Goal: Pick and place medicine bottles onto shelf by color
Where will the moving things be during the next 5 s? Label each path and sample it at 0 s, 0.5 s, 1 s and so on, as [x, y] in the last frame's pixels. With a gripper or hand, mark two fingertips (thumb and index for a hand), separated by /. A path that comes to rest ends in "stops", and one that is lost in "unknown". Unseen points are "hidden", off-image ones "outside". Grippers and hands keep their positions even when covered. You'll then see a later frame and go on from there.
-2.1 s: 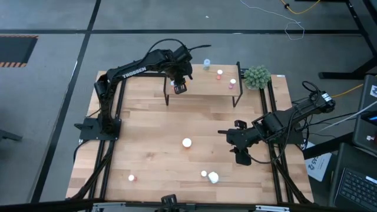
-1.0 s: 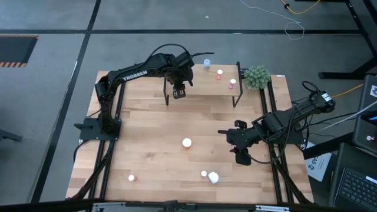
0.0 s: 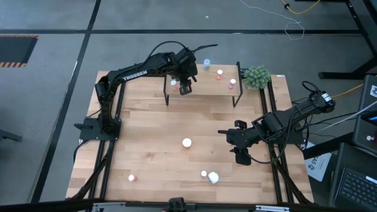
robot's left gripper: [190, 77]/[191, 82] [196, 83]/[196, 90] [177, 121]/[175, 128] [158, 124]/[156, 131] [136, 109]/[136, 116] [137, 107]/[137, 114] [140, 111]/[140, 118] stops
robot's right gripper: [231, 152]/[231, 144] [231, 152]/[231, 144] [230, 152]/[230, 144] [220, 140]/[222, 133] [196, 144]/[196, 136] [187, 139]/[188, 132] [185, 147]/[185, 140] [183, 145]/[184, 135] [185, 149]/[185, 137] stops

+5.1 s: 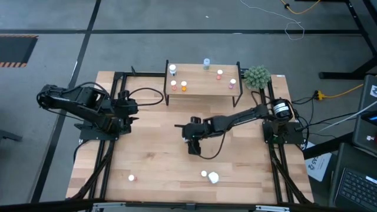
large orange bottle with white cap: [187, 141] hidden hidden [195, 70] [188, 71] [186, 74] stops
hand on the right: outside outside outside outside [210, 209]/[209, 202] [207, 207]/[205, 197] [203, 204]/[206, 196] [201, 205]/[204, 196] outside outside outside
robot's left gripper: [140, 111]/[140, 118] [140, 111]/[140, 118] [140, 111]/[140, 118] [140, 111]/[140, 118] [140, 110]/[140, 117] [140, 110]/[140, 117] [140, 110]/[140, 117] [140, 110]/[140, 117] [139, 110]/[140, 117] [136, 129]/[136, 135] [135, 156]/[136, 162]
robot's right gripper: [186, 143]/[187, 134] [191, 119]/[192, 110] [196, 82]/[198, 73] [193, 74]/[195, 67] [185, 77]/[188, 71] [183, 77]/[186, 70] [182, 75]/[185, 68] [180, 66]/[184, 58] [200, 83]/[203, 77] [218, 117]/[216, 109] [232, 130]/[232, 120]

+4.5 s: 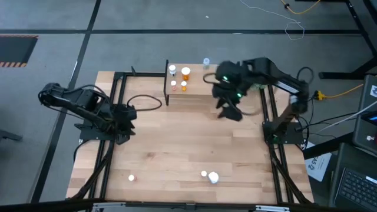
robot's left gripper: [136, 129]/[136, 135] [135, 156]/[136, 162] [130, 175]/[131, 181] [135, 197]/[133, 204] [135, 197]/[135, 205] [135, 183]/[136, 191] [135, 179]/[134, 187] [133, 172]/[134, 180] [132, 170]/[134, 179] [131, 173]/[132, 182] [132, 174]/[133, 183]
robot's right gripper: [218, 117]/[216, 109] [232, 130]/[232, 120] [234, 148]/[235, 139] [235, 161]/[236, 152] [232, 162]/[235, 153] [228, 161]/[231, 152] [228, 160]/[230, 150] stops

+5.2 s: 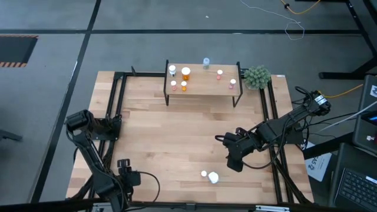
robot's left gripper: [133, 174]/[133, 182] [133, 174]/[134, 182] [133, 174]/[134, 183] [133, 175]/[134, 181] [133, 176]/[134, 181] [133, 176]/[134, 181] [133, 176]/[134, 181] [133, 176]/[134, 181] [145, 175]/[145, 180] [167, 153]/[166, 158] [182, 104]/[181, 109]

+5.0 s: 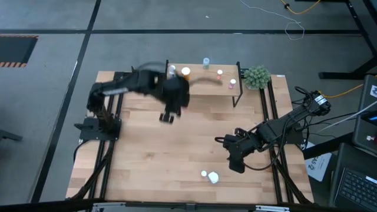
robot's left gripper: [182, 104]/[181, 109] [196, 78]/[196, 82] [203, 82]/[203, 86] [194, 82]/[195, 85] [191, 81]/[192, 85] [191, 80]/[192, 86] [194, 77]/[195, 84] [202, 76]/[203, 84] [183, 93]/[182, 101] [170, 110]/[169, 118] [145, 111]/[146, 119]
robot's right gripper: [228, 160]/[230, 150] [224, 147]/[228, 138] [235, 137]/[242, 130] [235, 140]/[242, 133] [235, 140]/[242, 133] [235, 140]/[242, 133] [235, 140]/[242, 133] [236, 141]/[242, 133] [234, 143]/[241, 136] [232, 144]/[239, 137] [231, 143]/[237, 136]

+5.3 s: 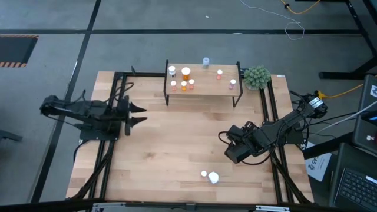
robot's left gripper: [147, 110]/[148, 117] [151, 117]/[151, 125] stops
robot's right gripper: [231, 144]/[237, 136] [224, 145]/[229, 137] [210, 152]/[213, 142] [206, 167]/[207, 158] [196, 193]/[195, 183] [198, 181]/[201, 171] [202, 174]/[207, 165] [202, 176]/[207, 167] [203, 177]/[207, 168] [204, 178]/[206, 172] [202, 172]/[203, 167]

